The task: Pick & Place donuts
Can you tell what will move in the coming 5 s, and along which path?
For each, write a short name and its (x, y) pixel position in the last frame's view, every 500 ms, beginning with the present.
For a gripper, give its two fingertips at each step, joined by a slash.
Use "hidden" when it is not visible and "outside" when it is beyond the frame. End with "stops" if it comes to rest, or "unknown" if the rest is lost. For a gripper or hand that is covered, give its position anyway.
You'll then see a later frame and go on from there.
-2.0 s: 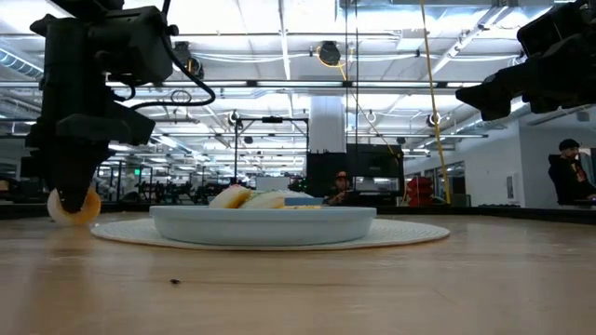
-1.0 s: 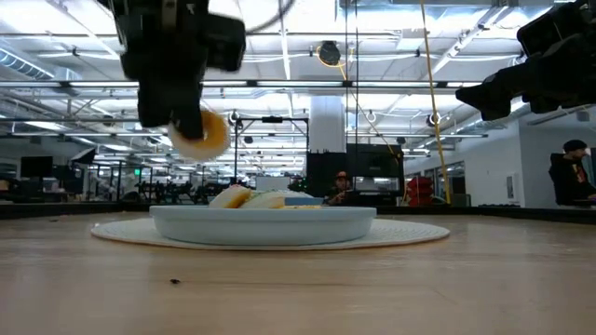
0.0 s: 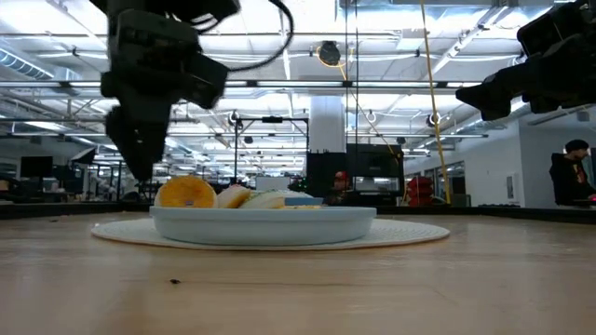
yellow sprinkled donut: hidden hidden hidden hidden hidden hidden hidden (73, 164) (142, 171) (228, 180) (266, 185)
robot's left gripper: (146, 184)/(153, 166) (16, 158)/(26, 141) outside outside outside outside outside outside (227, 112)/(227, 112) (264, 147)/(264, 147) (261, 188)/(260, 187)

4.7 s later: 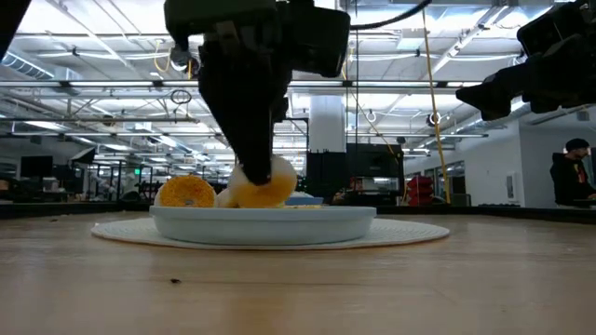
yellow sprinkled donut: (263, 183) (268, 185) (273, 187) (290, 181) (351, 140) (412, 100) (450, 71) (452, 69) (450, 69) (448, 69) (456, 66)
green sprinkled donut: (264, 210) (266, 212) (268, 214) (270, 216) stops
robot's left gripper: (257, 181)/(257, 181) (261, 189)/(260, 186) (259, 193)/(265, 180) (292, 179)/(300, 147) (303, 161)/(312, 125) (392, 118)/(395, 81) (447, 72)/(469, 40) (457, 60)/(473, 19) (451, 66)/(467, 28) (448, 69)/(464, 34) (437, 60)/(451, 24)
robot's right gripper: (492, 103)/(461, 116) (492, 103)/(461, 116) (492, 103)/(461, 116) (492, 103)/(461, 116) (492, 102)/(461, 116) (492, 103)/(461, 116) (485, 56)/(457, 81) (473, 87)/(448, 105) (459, 90)/(435, 108) (453, 87)/(437, 98) (446, 97)/(445, 98)

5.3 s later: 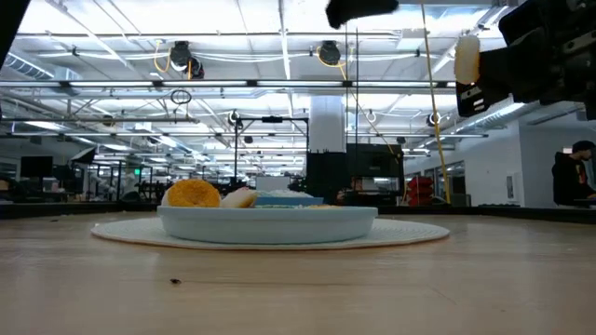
yellow sprinkled donut: (468, 60) (477, 52) (470, 56) (466, 57) (433, 57) (363, 103) (280, 181) (276, 162) (278, 136) (319, 220) (313, 223)
robot's left gripper: (399, 8)/outside (296, 37)/(294, 1) (189, 53)/(177, 23) (157, 65)/(141, 35) (156, 77)/(140, 48) stops
robot's right gripper: (460, 88)/(460, 88) (469, 79)/(469, 79) (462, 84)/(462, 84) (462, 84)/(461, 84) (434, 79)/(433, 79) (341, 111)/(340, 111) (269, 191)/(269, 191) (269, 204)/(263, 170) (263, 146)/(267, 129) (301, 98)/(290, 137) (315, 164)/(296, 148)

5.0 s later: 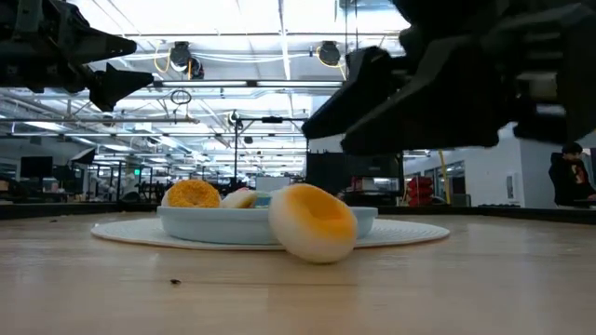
yellow sprinkled donut: (313, 223) (309, 224) (279, 218) (250, 212) (220, 207) (217, 216) stops
robot's right gripper: (315, 164)/(296, 148) (295, 228)/(271, 197) (303, 248)/(288, 228) (288, 198)/(287, 197) (265, 136)/(265, 136) (285, 129)/(284, 128) (425, 131)/(415, 133) (473, 97)/(462, 105) (491, 88)/(475, 98) (473, 102)/(464, 112) (473, 103)/(464, 112)

